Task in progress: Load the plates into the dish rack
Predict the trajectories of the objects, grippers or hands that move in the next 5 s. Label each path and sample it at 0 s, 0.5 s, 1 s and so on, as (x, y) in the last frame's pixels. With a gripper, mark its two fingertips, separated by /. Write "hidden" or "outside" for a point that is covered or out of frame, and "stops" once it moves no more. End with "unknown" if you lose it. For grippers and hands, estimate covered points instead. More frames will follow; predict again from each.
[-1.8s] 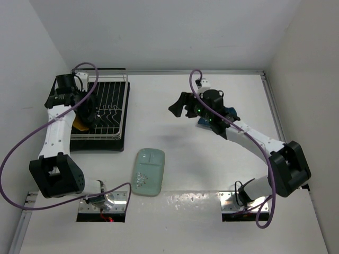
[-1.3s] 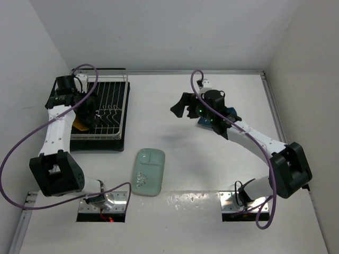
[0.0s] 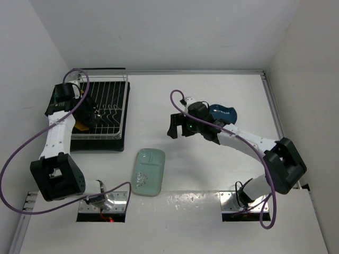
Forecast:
pale green rectangular plate: (148, 172) (148, 172) (148, 172) (148, 172) (148, 172) (149, 172) (155, 157) (160, 142) (163, 140) (163, 143) (148, 130)
robot's left gripper: (81, 116)/(83, 115) (86, 121)/(89, 120) (80, 103)/(90, 105) (131, 136)/(138, 148) (133, 150)/(141, 156) (143, 153)/(143, 153) (154, 123)/(157, 123) (152, 129)/(157, 129) (157, 134)/(157, 134) (156, 140)/(156, 140) (146, 114)/(146, 114)
robot's right gripper: (169, 133)/(184, 129) (168, 135)/(183, 131) (160, 152)/(174, 146) (169, 157)/(183, 155) (172, 155)/(187, 154) (175, 153)/(192, 152) (178, 147)/(194, 145) (179, 145)/(196, 144) (182, 141)/(199, 141) (184, 140)/(201, 139) (187, 139)/(205, 138)

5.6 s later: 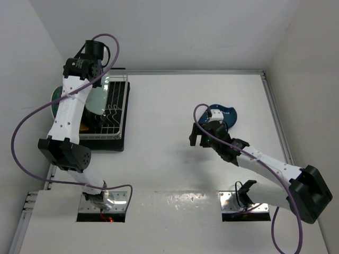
pale green rectangular plate: (97, 92) (89, 105) (97, 106) (100, 109) stops
dark blue leaf-shaped plate: (218, 117) (218, 117) (218, 117) (218, 117) (218, 117) (218, 117) (217, 117) (203, 115) (168, 126) (161, 122) (140, 106)
robot's left gripper: (88, 84)/(88, 84) (75, 97)/(75, 97) (87, 99)/(87, 99) (90, 101)/(90, 101) (94, 106)/(94, 106) (83, 90)/(102, 95) (89, 86)/(109, 92) (127, 92)/(142, 103) (152, 108)/(164, 117) (150, 111)/(151, 112) (134, 94)/(134, 94)
robot's right gripper: (191, 137)/(208, 137) (191, 134)/(208, 135) (192, 134)/(208, 136) (193, 134)/(209, 136) (197, 134)/(213, 137) (220, 119)/(236, 127) (228, 119)/(235, 124) (217, 117)/(217, 117) (181, 124)/(181, 124) (176, 118)/(176, 118) (164, 109)/(172, 113)

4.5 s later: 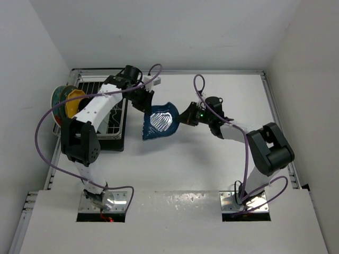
dark blue leaf-shaped plate: (160, 122) (136, 102) (107, 91) (101, 103) (102, 102) (103, 102) (105, 106) (107, 109) (109, 112) stops
robot's left gripper: (150, 111)/(151, 112) (131, 91)/(131, 91) (83, 81)/(84, 81) (89, 95)/(90, 96) (93, 98)/(93, 98) (93, 97)/(93, 97) (94, 102)/(94, 102) (98, 108)/(98, 108) (97, 114)/(105, 114) (86, 94)/(104, 96) (94, 131)/(111, 143)
robot's right gripper: (175, 119)/(175, 119) (164, 109)/(172, 112) (166, 110)/(176, 113) (169, 114)/(180, 117) (170, 115)/(182, 118) (172, 115)/(184, 118) (174, 115)/(186, 118) (176, 115)/(187, 119) (176, 115)/(188, 119) (180, 119)/(193, 122) (201, 128)/(217, 129)

